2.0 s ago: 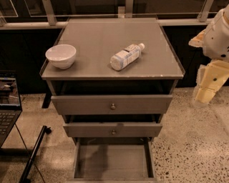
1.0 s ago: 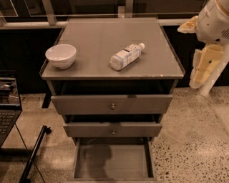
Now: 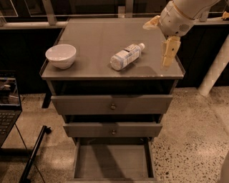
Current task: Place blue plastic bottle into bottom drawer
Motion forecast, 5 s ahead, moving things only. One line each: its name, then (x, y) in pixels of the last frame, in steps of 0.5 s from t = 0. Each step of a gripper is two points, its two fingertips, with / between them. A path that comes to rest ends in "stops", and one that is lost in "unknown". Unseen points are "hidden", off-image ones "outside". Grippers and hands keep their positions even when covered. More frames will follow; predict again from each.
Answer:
plastic bottle with blue and white label: (127, 57) (127, 57) (127, 57) (127, 57) (127, 57) (127, 57) (126, 56) (125, 52) (125, 51) (124, 50) (125, 49)
robot gripper with yellow fingers: (143, 27)/(164, 69) (142, 26)/(162, 67) (138, 24)/(157, 63) (131, 24)/(149, 62) (122, 27)/(140, 62) (116, 33)/(132, 64) (113, 39)/(126, 65) (112, 45)/(120, 59) (112, 45)/(118, 58) (111, 44)/(117, 57) (112, 41)/(119, 56)

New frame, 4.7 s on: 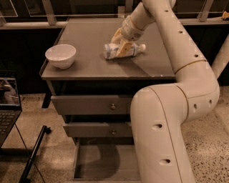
plastic bottle with blue and white label: (124, 50) (126, 48) (128, 47) (131, 48) (131, 63) (130, 67) (127, 75) (127, 86) (133, 105) (136, 114) (137, 118)
robot gripper with yellow fingers: (111, 44)/(117, 57) (113, 40)/(120, 55) (116, 35)/(123, 54) (120, 33)/(125, 55) (122, 48)/(126, 70) (121, 53)/(123, 74) (119, 60)/(121, 82) (119, 72)/(121, 95) (126, 92)/(124, 113) (130, 101)/(127, 121) (131, 105)/(128, 123)

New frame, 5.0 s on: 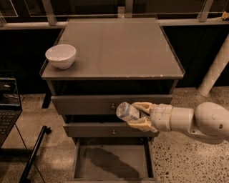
plastic bottle with blue and white label: (137, 118) (138, 125) (137, 133) (135, 142) (135, 145) (135, 147) (136, 151) (135, 155) (135, 157) (135, 160) (135, 163)
robot gripper with yellow fingers: (131, 105)/(128, 123) (135, 114)/(130, 130) (135, 123)/(130, 137) (134, 131)/(129, 144) (133, 134)/(128, 146) (133, 136)/(128, 147) (135, 140)/(129, 151) (134, 144)/(129, 154) (134, 147)/(129, 156) (133, 150)/(129, 159) (133, 153)/(128, 161)

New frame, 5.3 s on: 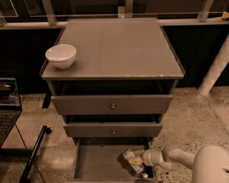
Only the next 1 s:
plastic bottle with blue and white label: (135, 163) (133, 163) (127, 165)
robot gripper with yellow fingers: (133, 153)/(128, 161) (135, 152)/(129, 163) (140, 148)/(129, 167)

